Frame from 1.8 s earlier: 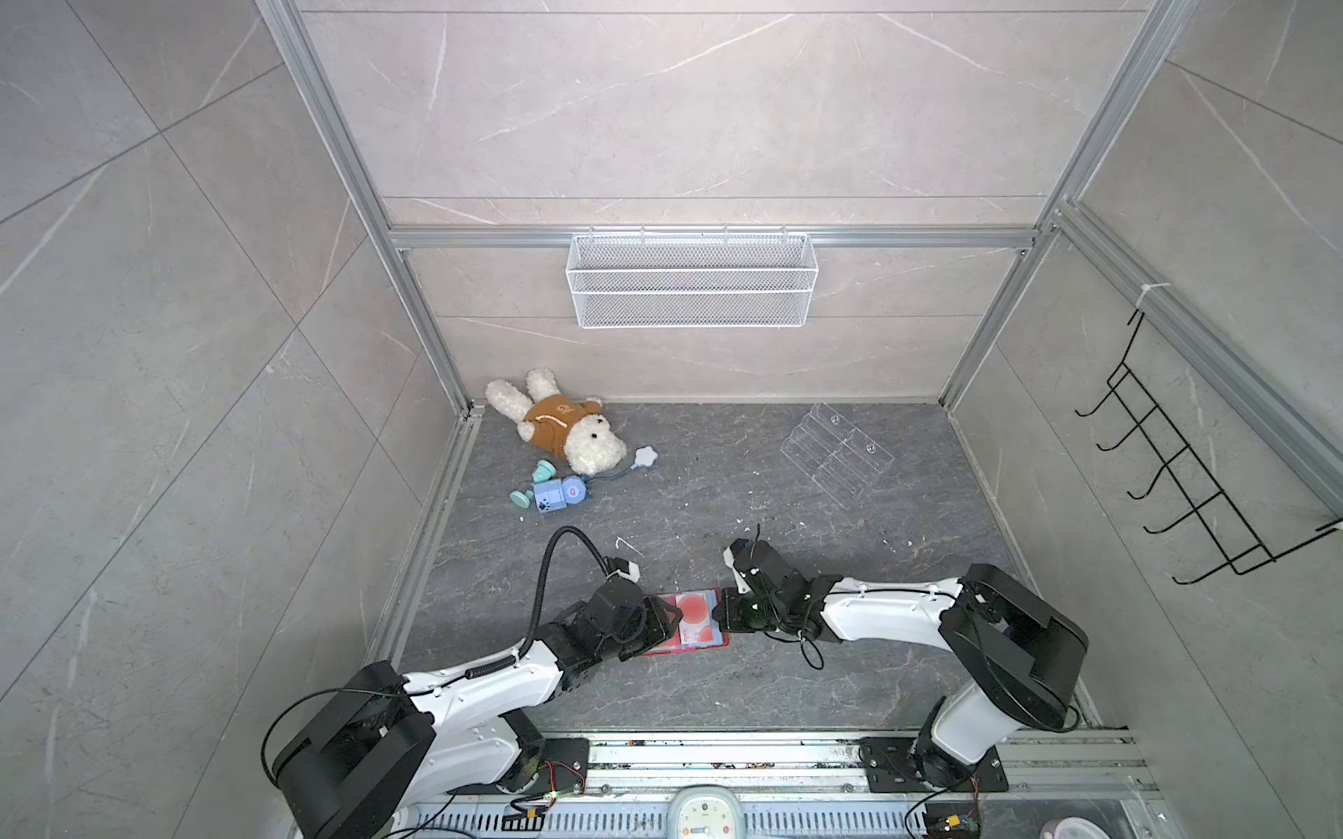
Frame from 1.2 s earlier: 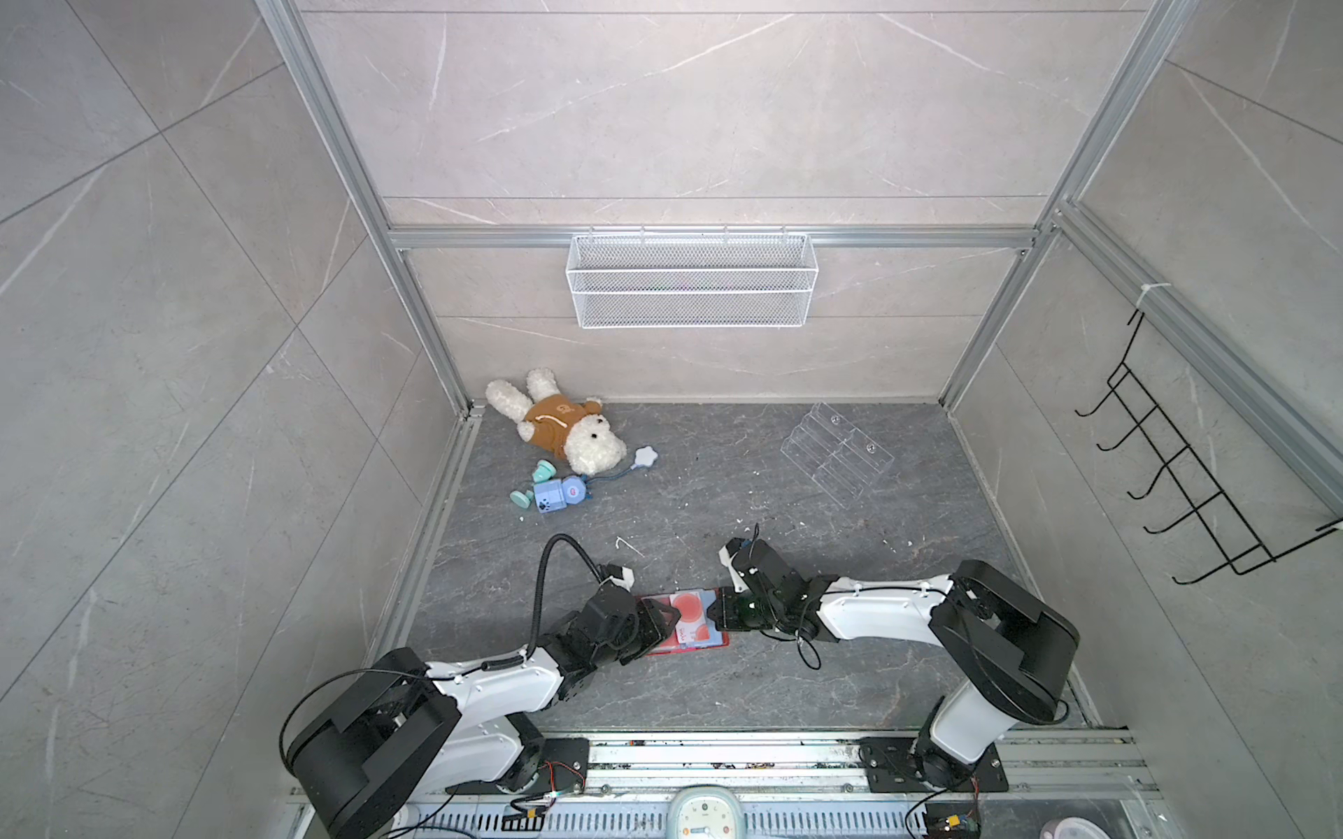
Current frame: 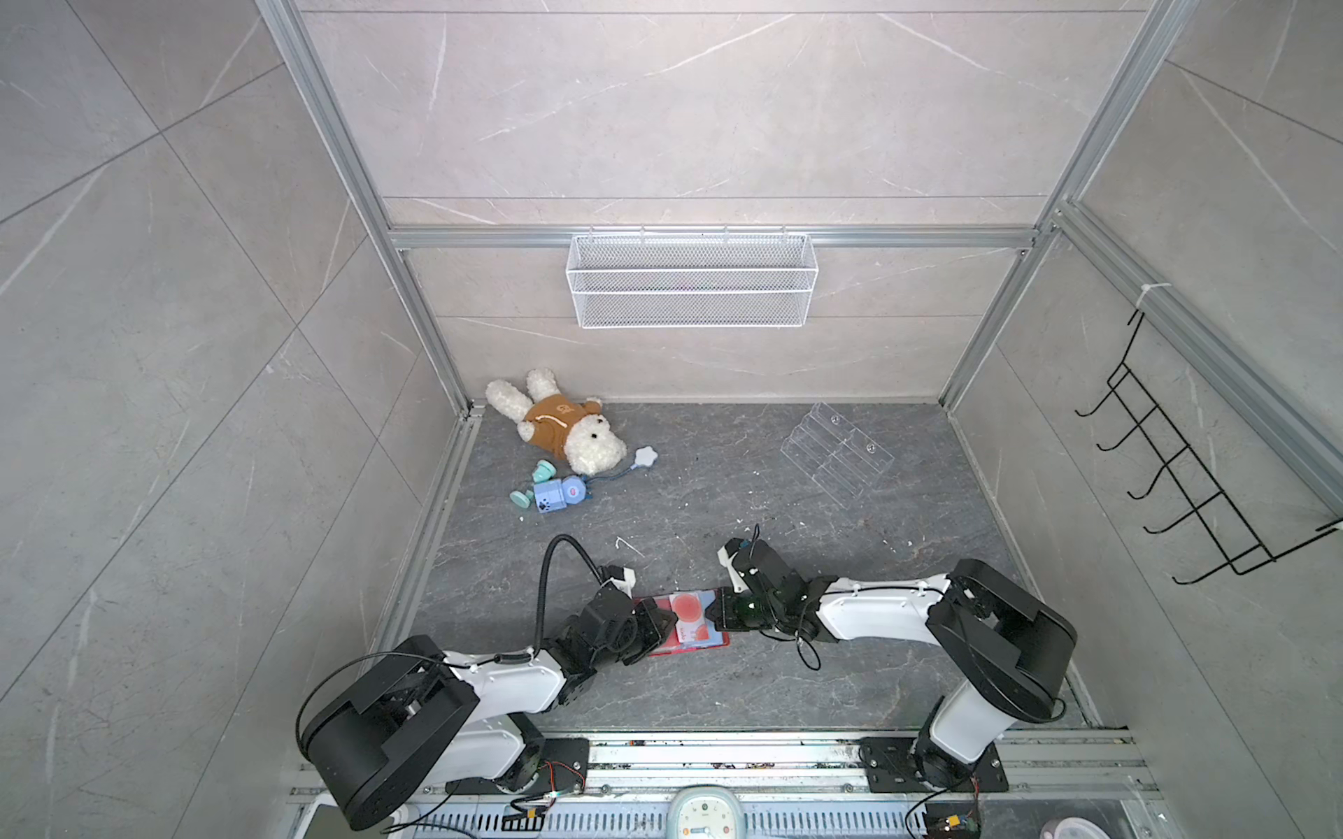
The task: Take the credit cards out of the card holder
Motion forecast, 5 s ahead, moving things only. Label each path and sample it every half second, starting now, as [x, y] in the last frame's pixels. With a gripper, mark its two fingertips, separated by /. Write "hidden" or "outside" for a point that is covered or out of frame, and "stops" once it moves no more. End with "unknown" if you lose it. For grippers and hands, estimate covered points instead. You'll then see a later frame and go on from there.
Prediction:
red and white credit card: [686, 617] [682, 619] [683, 619] [684, 619] [678, 620] [671, 619] [671, 610] [677, 609] [698, 594] stops
robot's left gripper: [675, 619]/[676, 618] [670, 622]/[674, 618] [671, 622]/[677, 618] [677, 618]/[678, 618] [669, 619]/[670, 618] [662, 618]/[663, 617] [664, 607]/[665, 606] [668, 608]/[669, 608] [689, 593]/[690, 592] [695, 587]/[696, 587] [696, 584]/[698, 585]
robot's right gripper: [706, 614]/[708, 614] [705, 614]/[707, 614] [705, 614]/[707, 614] [705, 614]/[707, 614] [707, 613]/[709, 613] [723, 615]/[725, 615] [715, 605]/[717, 606] [717, 609]/[719, 609] [747, 567]/[791, 574] [824, 502]/[866, 526] [867, 451]/[896, 470]

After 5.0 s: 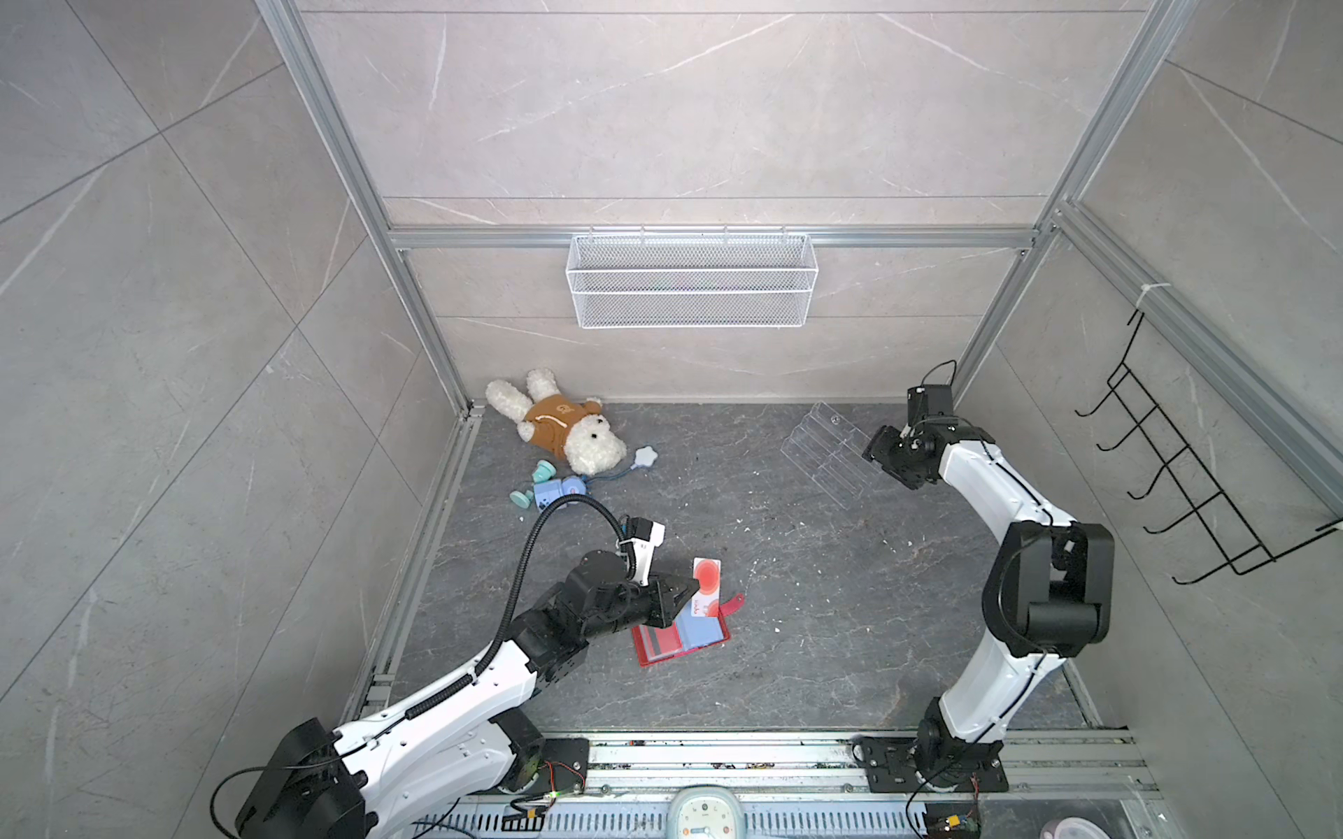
clear acrylic card stand: [837, 453] [837, 453] [837, 453] [837, 453] [837, 453] [837, 453] [836, 453] [833, 454] [786, 477] [745, 502] [727, 519]
robot's right gripper: [867, 451]/[896, 470] [871, 445]/[893, 456] [872, 442]/[895, 455] [877, 437]/[907, 453] [871, 455]/[897, 468] [871, 460]/[895, 473] [874, 451]/[896, 464] [879, 458]/[890, 464] [856, 469]/[867, 473] [779, 495]/[790, 494] [754, 492]/[762, 489]

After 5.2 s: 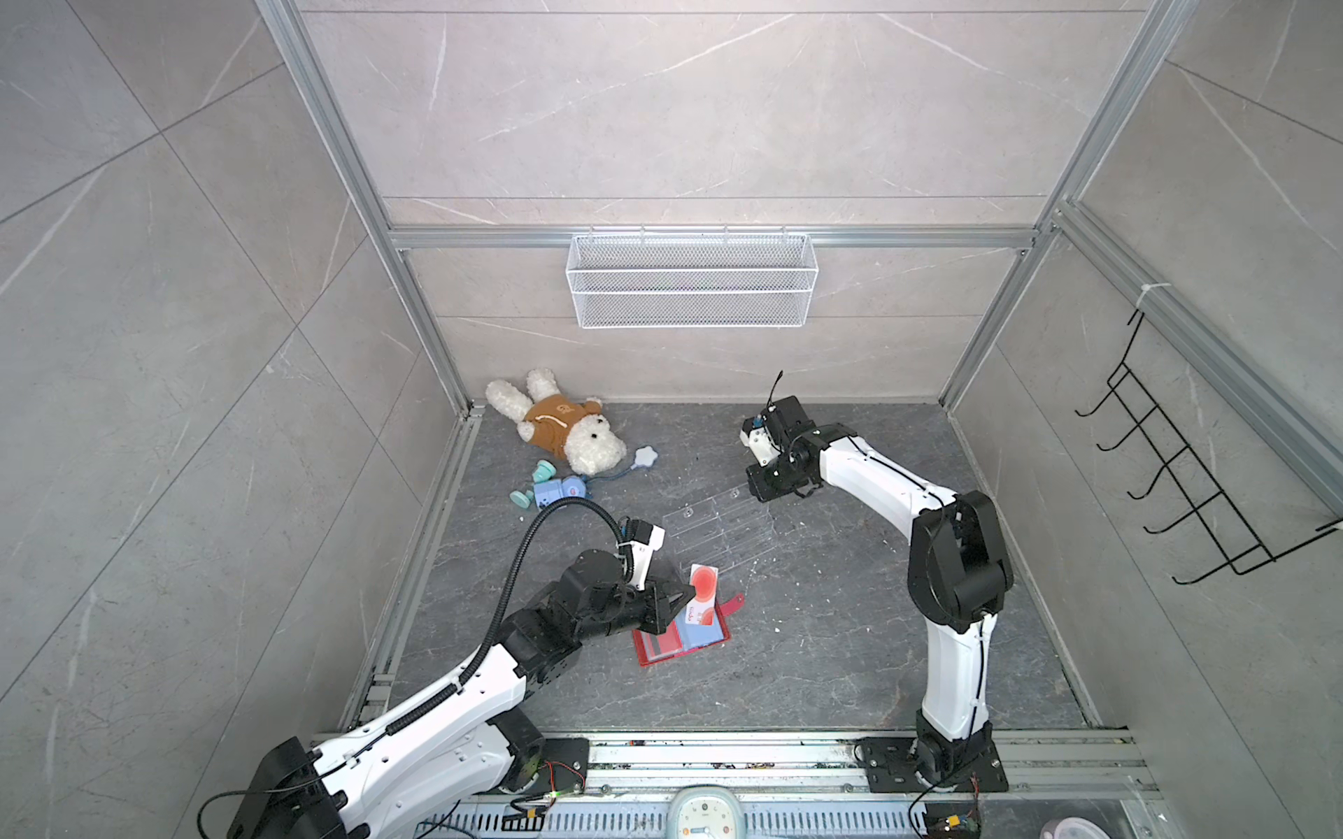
red and white credit card: [701, 594] [713, 564] [725, 534] [730, 505] [733, 487] [735, 473] [736, 476] [737, 476] [734, 470] [736, 479] [738, 487]
robot's left gripper: [692, 591]/[694, 591] [697, 584]/[698, 584] [717, 533]/[719, 534] [726, 502]/[727, 503] [726, 468]/[727, 469] [738, 468]/[739, 469] [739, 471]/[740, 472] [739, 473]/[740, 474] [737, 466]/[738, 467] [738, 478]/[739, 479] [741, 485]/[742, 486]
robot's right gripper: [752, 491]/[760, 488] [742, 494]/[768, 484] [787, 446]/[833, 446] [814, 486]/[856, 487] [811, 512]/[850, 512] [807, 520]/[846, 522] stops

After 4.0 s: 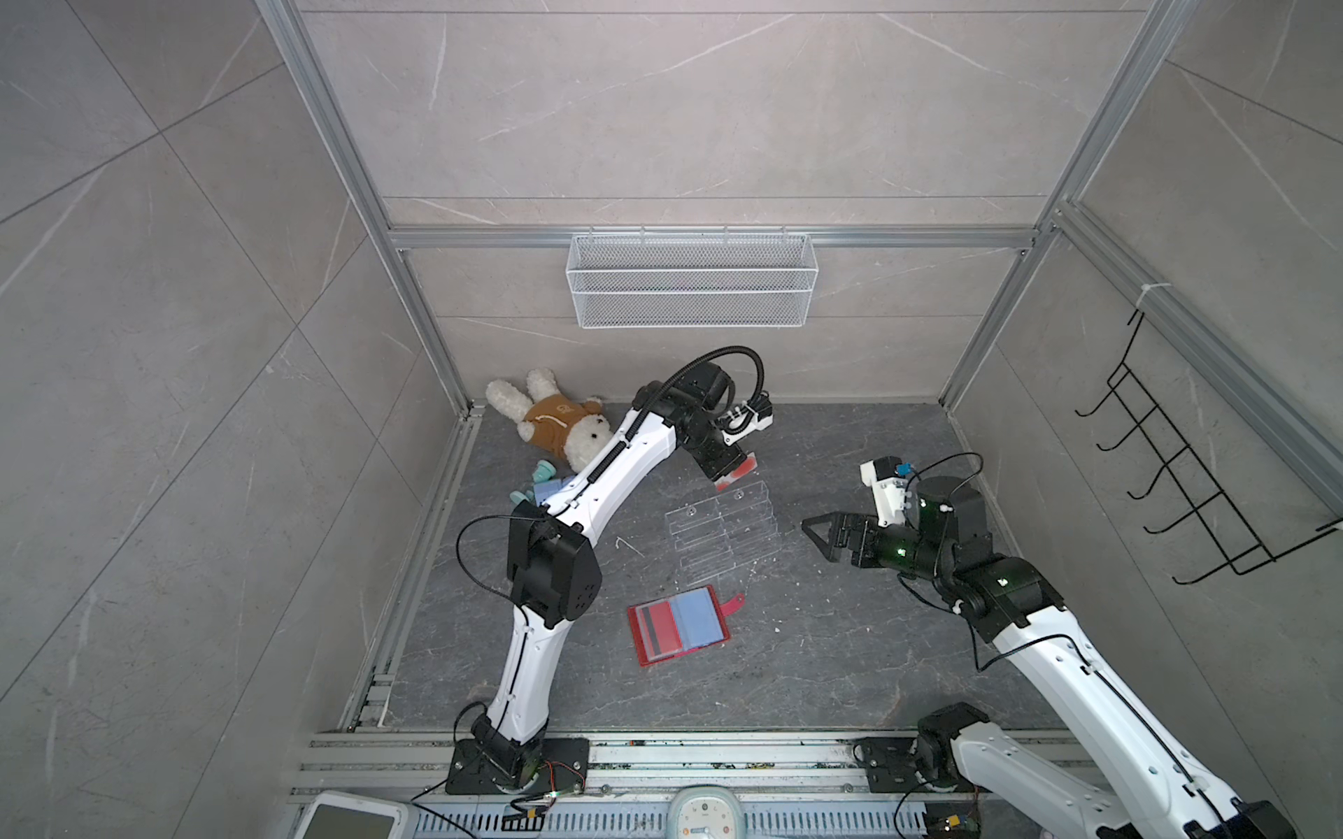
robot's left gripper: [737, 466]/[738, 467] [738, 478]/[739, 479] [741, 485]/[742, 486] [742, 487]/[742, 488] [738, 485]/[743, 492] [728, 463]/[745, 486] [681, 426]/[723, 455] [597, 526]/[652, 534] [589, 570]/[639, 567] [623, 581]/[660, 577] [654, 581]/[667, 579]
robot's right gripper: [803, 525]/[843, 527] [801, 526]/[841, 528] [801, 526]/[841, 528] [800, 529]/[840, 530] [799, 529]/[840, 532] [798, 538]/[839, 540] [798, 548]/[838, 553] [807, 558]/[846, 562] [804, 571]/[842, 576] [775, 582]/[802, 586] [751, 595]/[766, 596]

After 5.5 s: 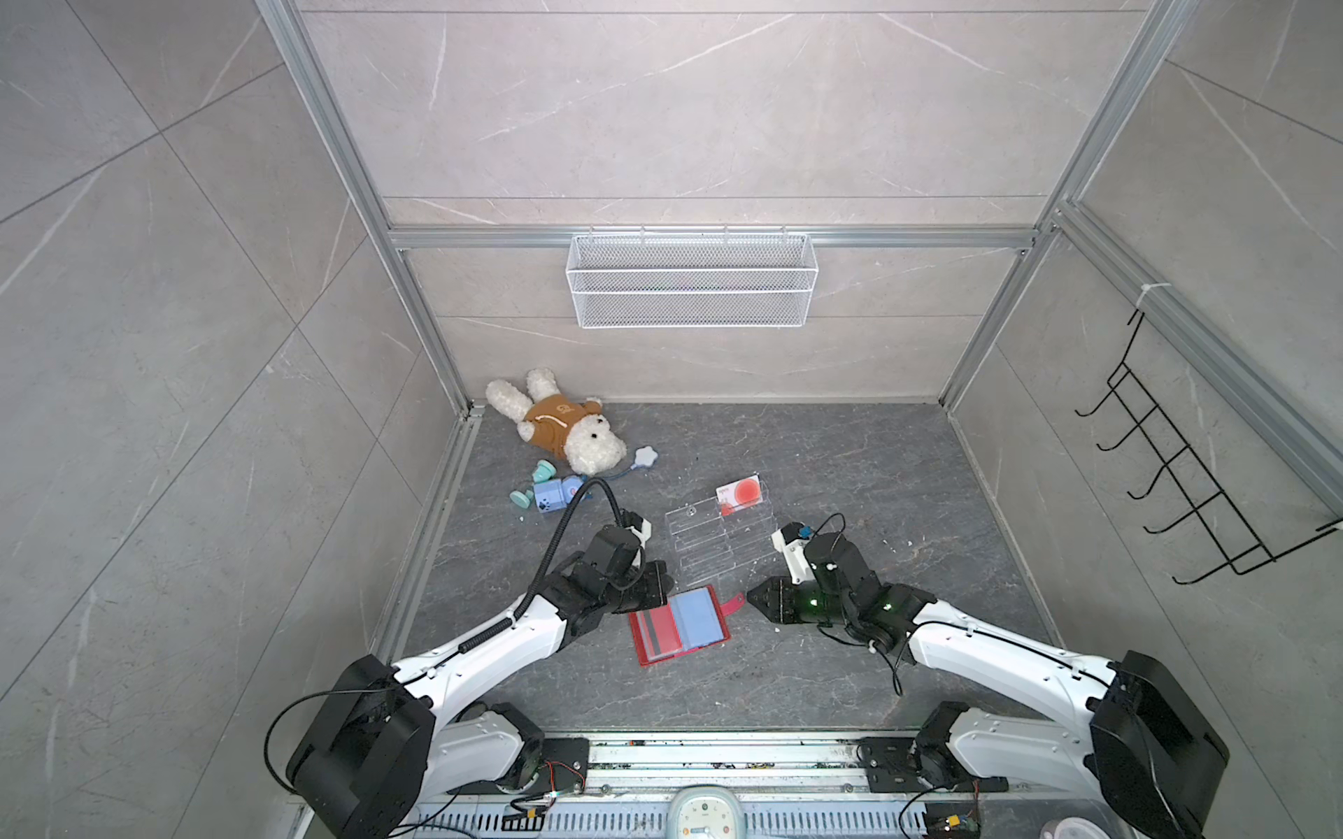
robot's left gripper: [671, 584]/[672, 583] [685, 571]/[687, 571] [689, 562]/[690, 561] [677, 533]/[678, 532] [648, 559]/[666, 554] [629, 614]/[660, 599] [619, 655]/[645, 637] [631, 650]/[645, 639] [639, 639]/[647, 632] stops
robot's right gripper: [747, 597]/[757, 597] [747, 598]/[756, 598] [748, 596]/[757, 596] [749, 595]/[758, 595] [742, 601]/[755, 600] [716, 612]/[735, 609] [700, 615]/[712, 613] [697, 622]/[706, 621] stops

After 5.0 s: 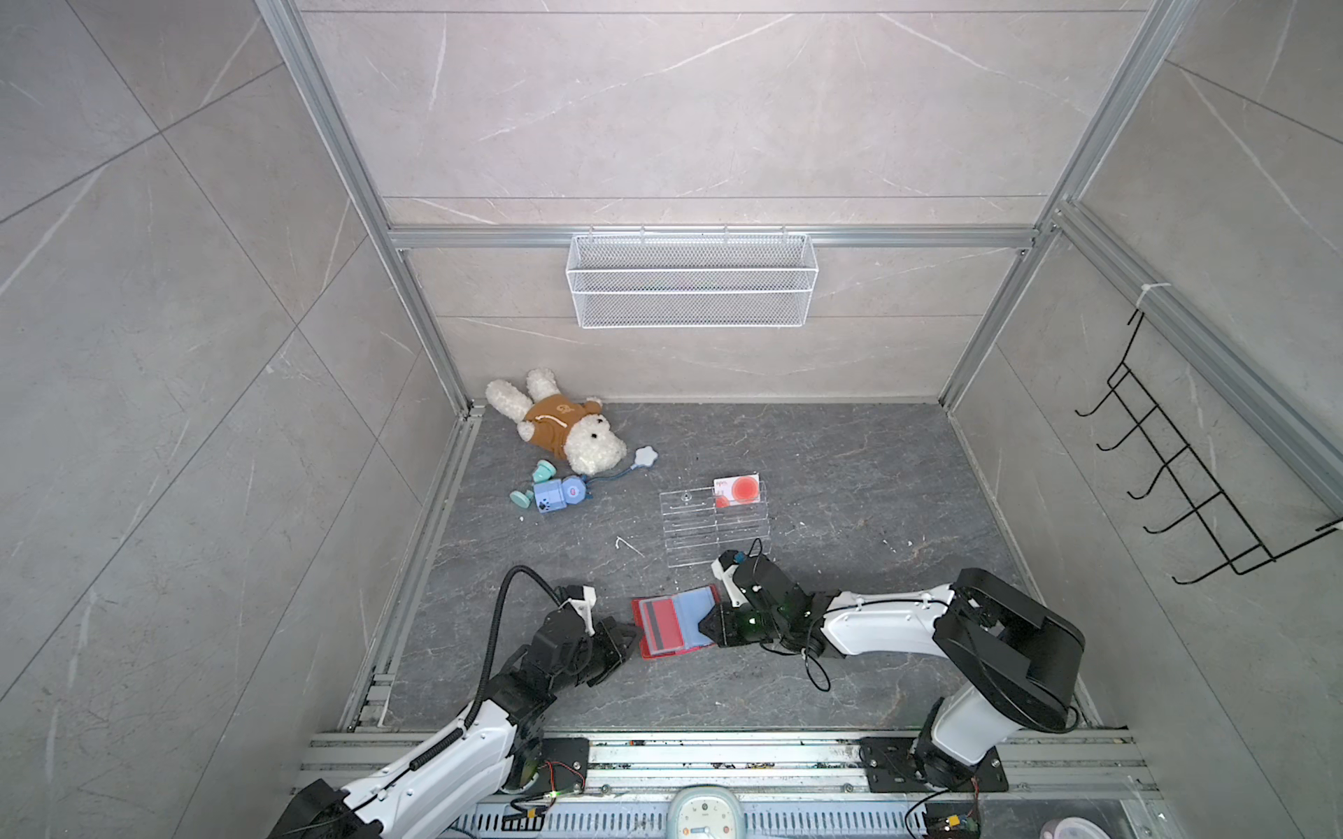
robot's right gripper: [699, 628]/[706, 627] [695, 627]/[702, 626] [694, 626]/[702, 626] [693, 626]/[701, 625] [676, 618]/[710, 613] [661, 622]/[704, 612] [656, 624]/[699, 613] [653, 628]/[695, 617] [651, 630]/[691, 619] [656, 627]/[687, 618] [661, 625]/[688, 617]

